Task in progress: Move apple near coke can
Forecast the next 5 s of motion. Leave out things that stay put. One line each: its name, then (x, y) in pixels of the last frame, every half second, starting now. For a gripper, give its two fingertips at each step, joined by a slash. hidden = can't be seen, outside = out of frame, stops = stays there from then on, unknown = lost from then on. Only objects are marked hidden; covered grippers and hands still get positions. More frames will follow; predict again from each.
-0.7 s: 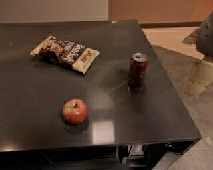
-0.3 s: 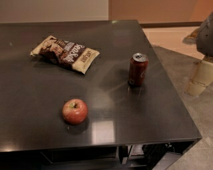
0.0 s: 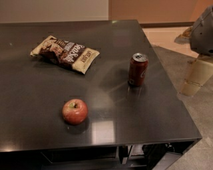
red apple: (75, 112) (75, 112) (75, 112) (75, 112) (75, 112) (75, 112) (75, 112) (75, 113) (78, 109) (86, 98) (98, 87)
robot gripper with beige fingers: (183, 99)/(178, 41) (162, 100)/(155, 42) (138, 108)/(129, 48) (114, 119)/(105, 58) (95, 131)/(88, 71) (87, 138)/(79, 83) (84, 138)/(77, 89) (81, 131)/(76, 97) (82, 121)/(79, 97) (89, 109)/(86, 87) (101, 98)/(98, 77)

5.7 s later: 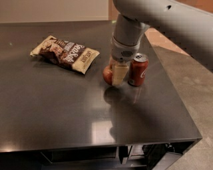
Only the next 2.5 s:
red apple: (113, 75) (117, 74) stops
robot gripper with beige fingers: (116, 85)/(113, 66) (120, 84)/(117, 66) (121, 83)/(118, 66) (122, 84)/(118, 60) (124, 85)/(117, 53) (124, 86)/(117, 49)

